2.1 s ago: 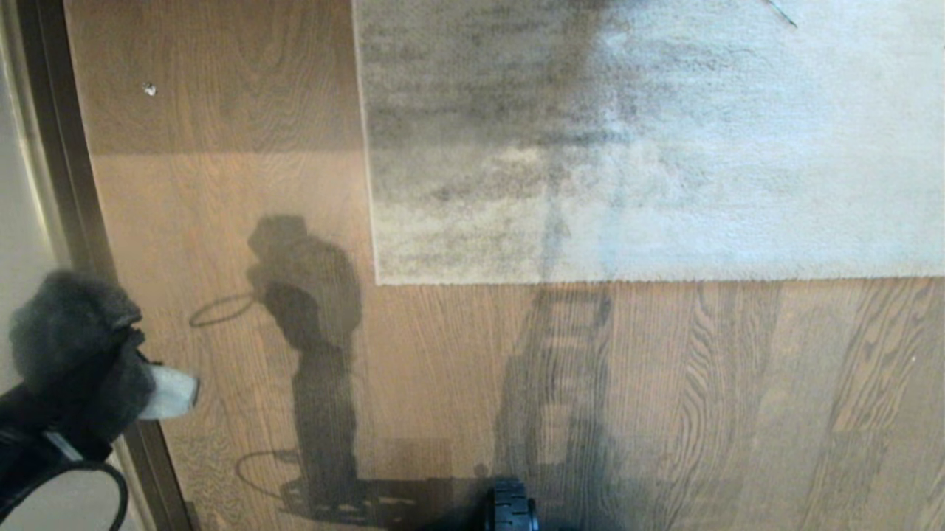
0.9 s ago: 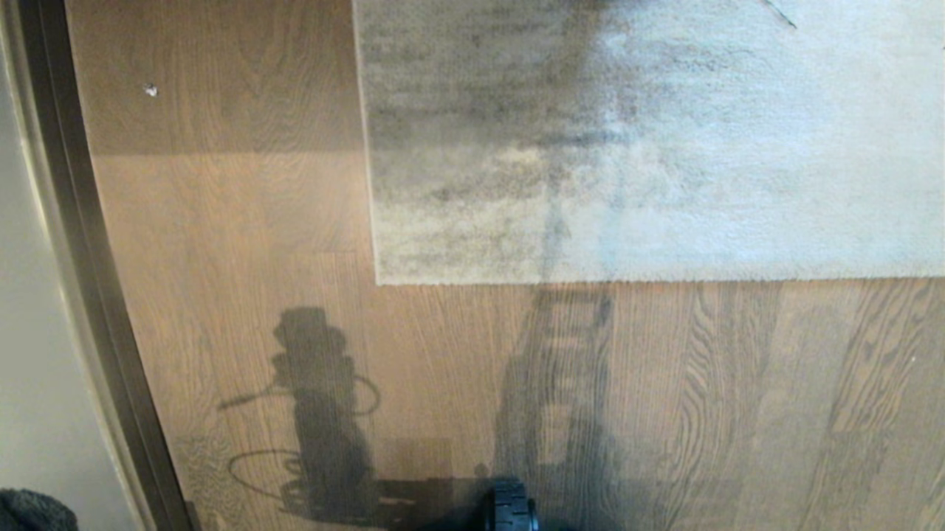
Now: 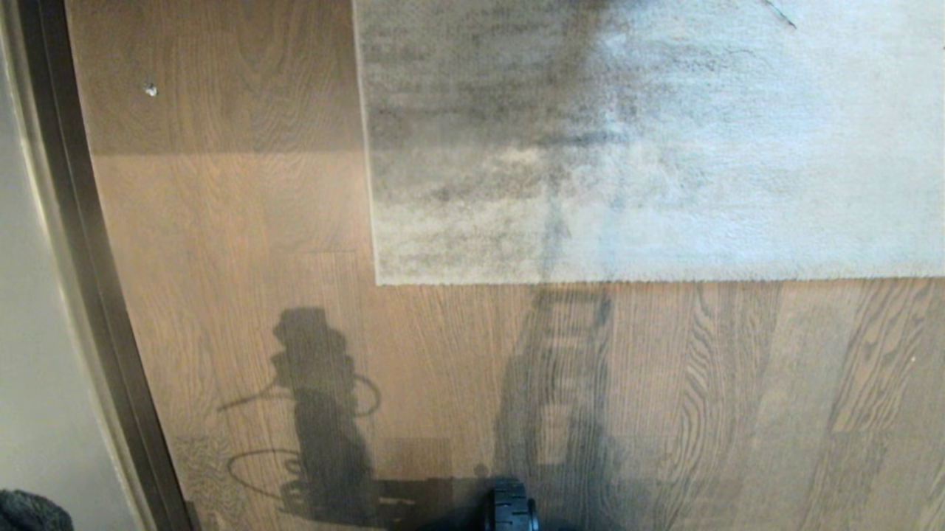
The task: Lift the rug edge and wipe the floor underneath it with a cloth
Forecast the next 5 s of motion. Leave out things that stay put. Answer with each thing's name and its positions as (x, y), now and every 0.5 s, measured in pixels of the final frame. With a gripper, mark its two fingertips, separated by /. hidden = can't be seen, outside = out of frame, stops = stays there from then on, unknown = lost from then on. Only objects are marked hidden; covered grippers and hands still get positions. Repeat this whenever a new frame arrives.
robot's right gripper: outside outside outside outside outside (869, 513)/(871, 512) (769, 479)/(769, 477) (669, 371)/(670, 370) (616, 348)/(634, 342) (578, 346)/(618, 340) (566, 332)/(609, 353)

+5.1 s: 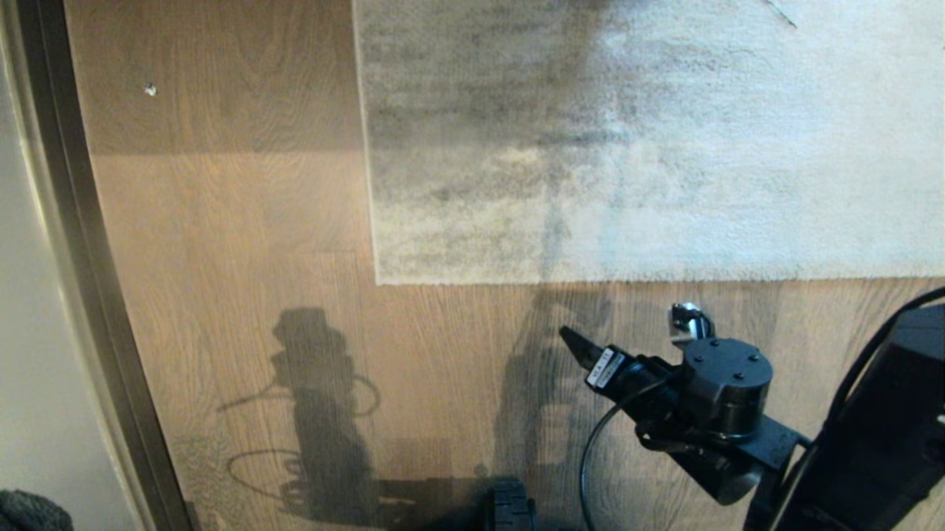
light grey rug: (656, 139) (656, 139) (656, 139) (656, 139) (656, 139) (656, 139) (656, 138) (656, 136) (657, 134) (664, 128) (671, 123)
robot's right gripper: (563, 325)/(606, 348) (539, 293)/(581, 321) (519, 273)/(561, 303) (507, 271)/(549, 300) (494, 267)/(537, 295) (490, 261)/(532, 289) (490, 260)/(531, 287) (501, 237)/(540, 266) (506, 219)/(544, 250) (510, 186)/(550, 219) (513, 146)/(554, 187)

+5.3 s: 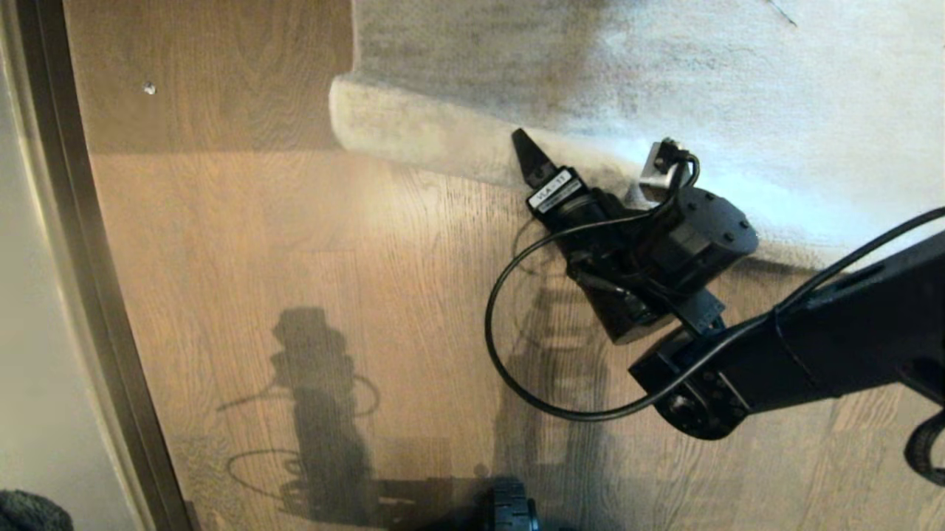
light grey rug: (675, 119) (677, 116) (679, 112) (677, 111) (681, 117) (675, 122) (679, 119) (686, 113) stops
robot's right gripper: (516, 123)/(556, 169) (536, 67)/(574, 128) (550, 71)/(600, 120) (532, 137)/(597, 157) (544, 173)/(607, 188) (558, 192)/(617, 204) (550, 180)/(603, 203) (550, 143)/(582, 195) (539, 113)/(563, 175) (525, 95)/(553, 159) (514, 69)/(544, 135)

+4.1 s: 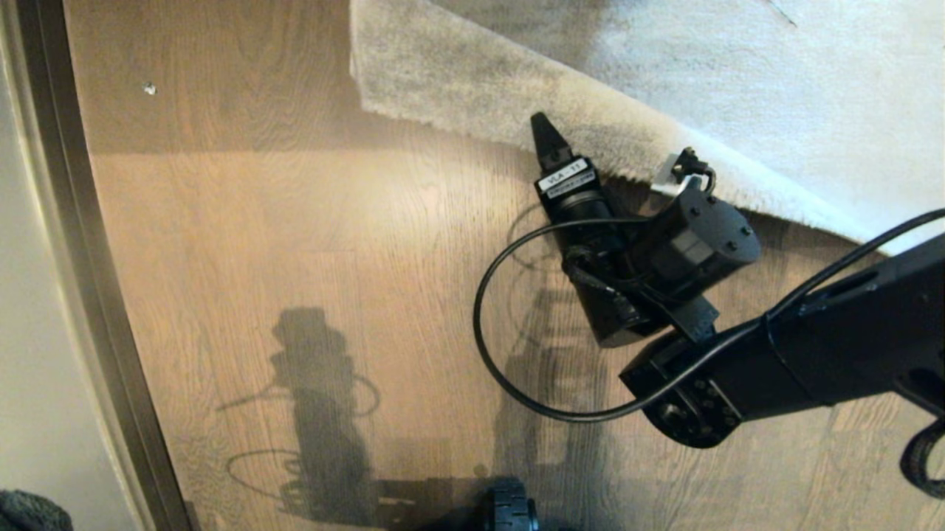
light grey rug: (694, 105) (690, 106) (686, 107) (675, 112) (666, 115) (664, 116) (663, 117) (660, 118) stops
robot's right gripper: (537, 109)/(562, 171) (525, 89)/(553, 154) (509, 70)/(541, 135) (493, 99)/(528, 154) (484, 117)/(522, 168) (479, 122)/(517, 170) (474, 124)/(512, 172) (479, 138)/(500, 164) (483, 146)/(493, 159) (478, 149)/(485, 157) (492, 148)/(498, 157)

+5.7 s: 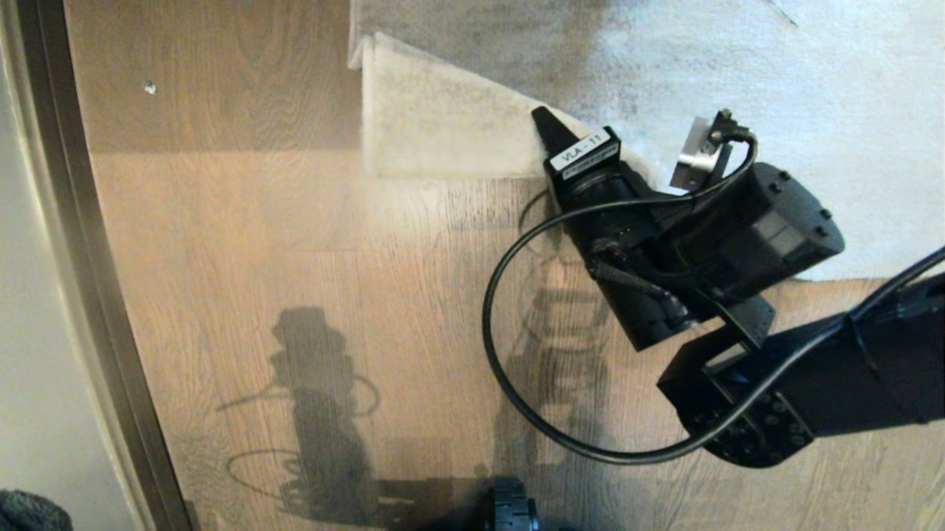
light grey rug: (681, 118) (710, 112) (736, 109) (750, 109) stops
robot's right gripper: (547, 104)/(551, 116) (586, 64)/(584, 81) (618, 28)/(611, 49) (656, 3)/(645, 26) (662, 6)/(651, 30) (660, 9)/(648, 32) (658, 12)/(646, 35) (656, 17)/(645, 39) (654, 28)/(643, 50) (662, 32)/(650, 54) (671, 9)/(658, 33)

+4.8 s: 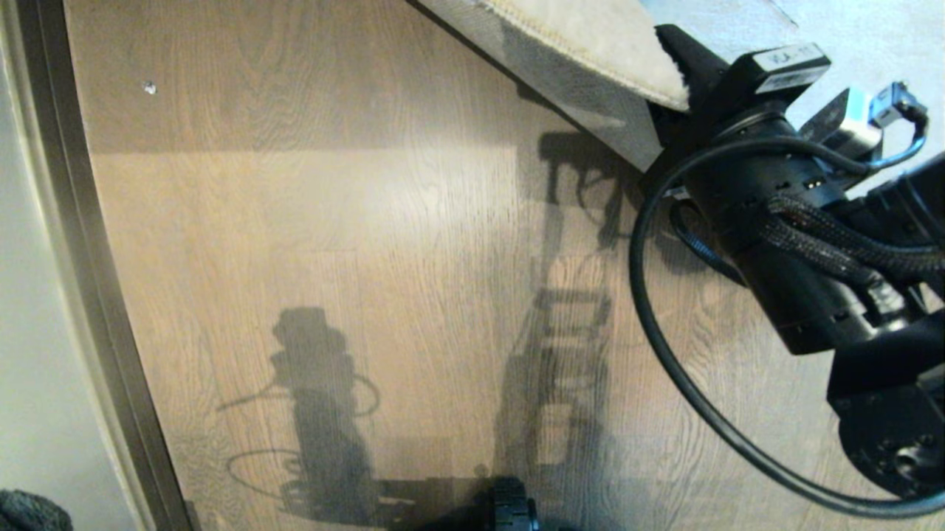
dark grey cloth: (28, 515) (28, 515) (29, 515) (30, 515) (32, 514) (29, 483) (92, 399) (253, 320) (408, 281) (468, 267) (494, 256)
robot's left gripper: outside outside outside outside outside (20, 523)/(31, 526) (112, 381)/(121, 385) (279, 314)/(285, 319) (428, 278)/(435, 281) (480, 266)/(487, 267) (508, 246)/(514, 247)
robot's right gripper: (667, 21)/(655, 43) (664, 14)/(652, 37) (653, 28)/(642, 50) (646, 34)/(636, 55) (641, 32)/(631, 54) (645, 26)/(634, 48) (653, 20)/(642, 42) (656, 16)/(645, 38) (657, 11)/(646, 33) (661, 1)/(650, 24) (667, 3)/(656, 25)

